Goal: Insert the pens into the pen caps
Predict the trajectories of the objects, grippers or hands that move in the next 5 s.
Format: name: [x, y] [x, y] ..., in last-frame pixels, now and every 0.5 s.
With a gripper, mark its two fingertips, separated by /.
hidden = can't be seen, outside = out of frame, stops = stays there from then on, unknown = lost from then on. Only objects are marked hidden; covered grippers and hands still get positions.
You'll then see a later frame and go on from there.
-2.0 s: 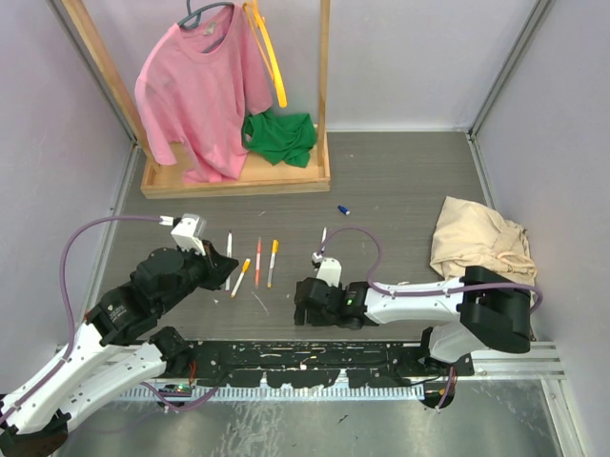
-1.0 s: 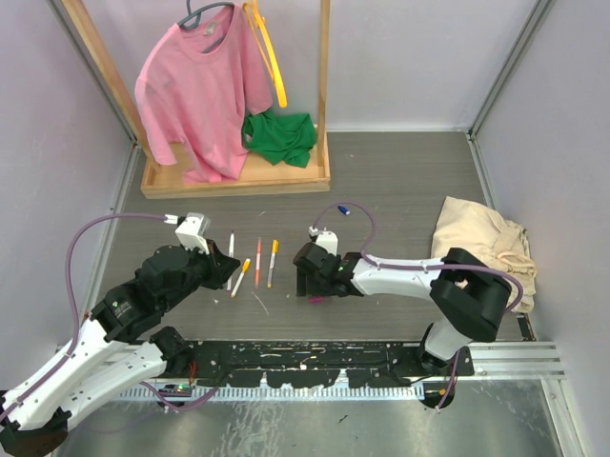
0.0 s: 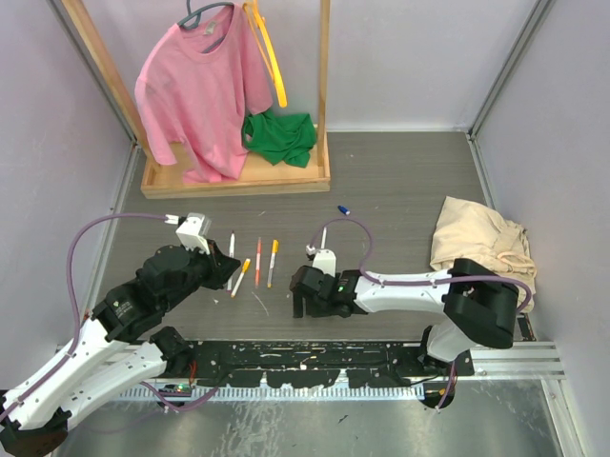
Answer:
white pen with magenta tip: [231, 260] [231, 260] [231, 260] [230, 260] [229, 260] [229, 260] [229, 260] [229, 260] [235, 261] [256, 260] [281, 260]
magenta pen cap: hidden hidden hidden hidden hidden [304, 283] [310, 285] [314, 288] [317, 284] [316, 254] [309, 222]
robot's left gripper: [236, 261]/[238, 261] [236, 261]/[238, 261] [235, 261]/[238, 261] [235, 260]/[237, 261] [235, 260]/[237, 261] [233, 260]/[236, 260] [233, 260]/[235, 260] [233, 260]/[235, 260] [239, 261]/[241, 262] [264, 260]/[266, 261] [289, 260]/[290, 262]
robot's right gripper: [298, 310]/[325, 307] [294, 304]/[320, 301] [288, 297]/[312, 292] [293, 291]/[317, 286] [292, 285]/[314, 280] [299, 281]/[307, 279] [308, 285]/[314, 283] [310, 288]/[317, 285] [318, 286]/[319, 286] [316, 248]/[318, 248] [309, 217]/[310, 217]

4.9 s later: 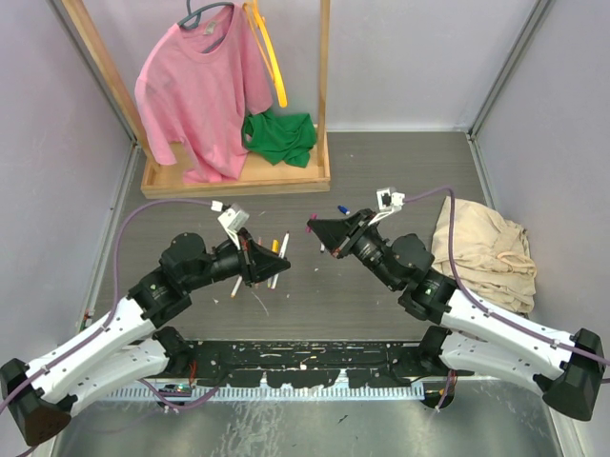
magenta pen cap: [311, 223] [300, 215] [296, 214] [295, 216] [294, 219] [290, 225] [285, 231] stops
robot's right gripper: [311, 221]/[312, 220] [301, 213]/[302, 213] [296, 213]/[297, 212] [295, 214]/[296, 214] [294, 216]/[295, 216] [290, 221]/[291, 221] [283, 230]/[284, 230] [286, 235]/[296, 230] [283, 219]/[296, 217] [277, 224]/[286, 222] [279, 221]/[283, 221]

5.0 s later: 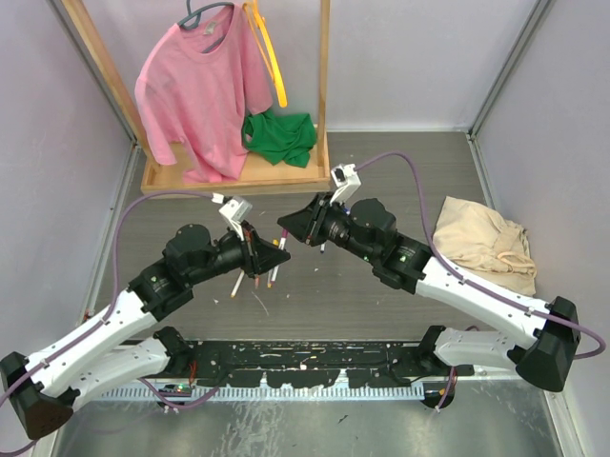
white pen with magenta tip: [279, 255] [282, 258] [277, 283] [278, 278] [281, 262] [282, 260] [284, 263] [285, 266] stops
magenta pen cap: [285, 230] [288, 235] [285, 260] [285, 255] [286, 238] [288, 238] hidden hidden hidden [290, 249] [290, 249]
robot's left gripper: [286, 251]/[287, 252] [288, 253]/[290, 254] [283, 277]/[285, 279] [290, 274]/[292, 275] [290, 246]/[292, 247] [284, 262]/[286, 262] [284, 266]/[286, 267] [281, 266]/[286, 267] [281, 265]/[287, 266] [281, 240]/[289, 242] [253, 247]/[265, 250]
robot's right gripper: [279, 221]/[283, 221] [283, 227]/[287, 227] [279, 255]/[283, 255] [287, 247]/[291, 247] [299, 227]/[313, 225] [322, 245]/[340, 243] [330, 257]/[349, 257] [331, 261]/[350, 261] [333, 261]/[351, 262] [338, 245]/[357, 246] [326, 240]/[341, 241]

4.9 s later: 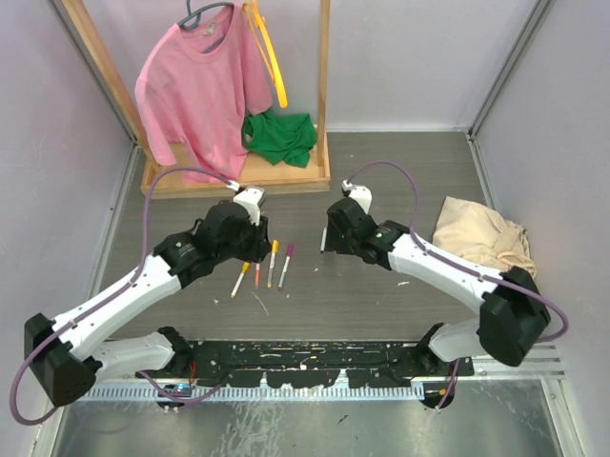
short white pen with blue end: [323, 240] [323, 240] [323, 240] [326, 240] [321, 242] [301, 241] [287, 239] [279, 235] [274, 236] [266, 234] [253, 242]
robot's left gripper: [259, 243]/[269, 246] [240, 253]/[252, 256] [238, 254]/[250, 257] [238, 255]/[250, 258] [240, 255]/[255, 258] [253, 240]/[268, 244] [270, 239]/[282, 243] [275, 241]/[284, 245] [278, 241]/[283, 243] [278, 242]/[280, 242] [260, 251]/[262, 252]
robot's right gripper: [329, 242]/[345, 242] [314, 234]/[328, 234] [320, 238]/[330, 238] [325, 237]/[330, 237] [325, 243]/[328, 243] [302, 238]/[304, 238] [286, 237]/[287, 237] [281, 229]/[283, 230] [272, 232]/[274, 232] [275, 235]/[281, 234] [318, 208]/[331, 208]

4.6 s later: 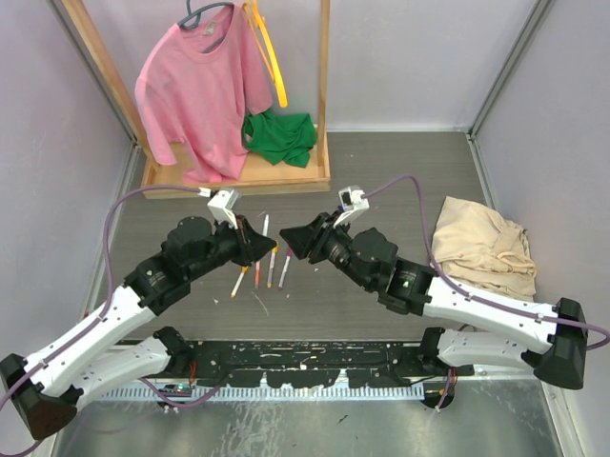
short white pen with blue end: [264, 233] [249, 246] [233, 258] [227, 264] [226, 264] stops
blue pen cap: [343, 209] [343, 209] [343, 209] [343, 210] [344, 211] [343, 214] [333, 227] [330, 265] [327, 290] [325, 296] [323, 302]
robot's left gripper: [271, 241]/[274, 242] [254, 256]/[256, 257] [237, 268]/[240, 269] [231, 271]/[234, 273] [230, 271]/[233, 272] stops
robot's right gripper: [283, 229]/[292, 228] [329, 212]/[342, 212] [335, 215]/[347, 211] [340, 208]/[350, 204] [341, 212]/[347, 210] [343, 216]/[347, 214] [339, 217]/[343, 215] [326, 269]/[326, 264] [324, 300]/[322, 295] [325, 305]/[322, 300] [320, 302]/[315, 291]

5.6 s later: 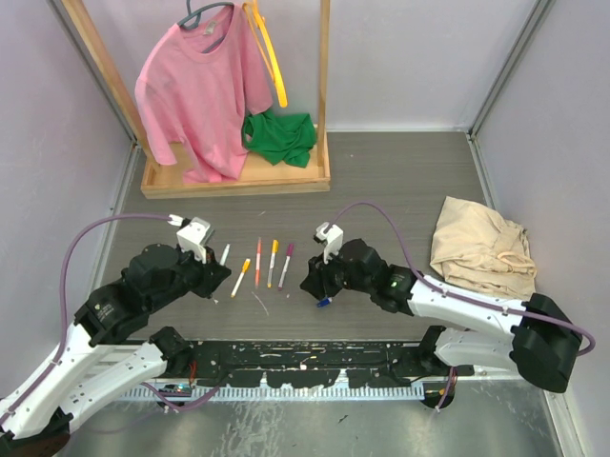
blue pen cap: [324, 303] [324, 303] hidden hidden hidden hidden hidden hidden [331, 282] stops
robot's right gripper: [301, 286]/[311, 277] [310, 289]/[326, 291] [307, 290]/[327, 297] [313, 293]/[333, 301] [315, 293]/[329, 300] [317, 297]/[330, 303] [320, 298]/[325, 299] [327, 277]/[331, 277] [326, 280]/[337, 279] [327, 278]/[337, 278] [328, 277]/[332, 277]

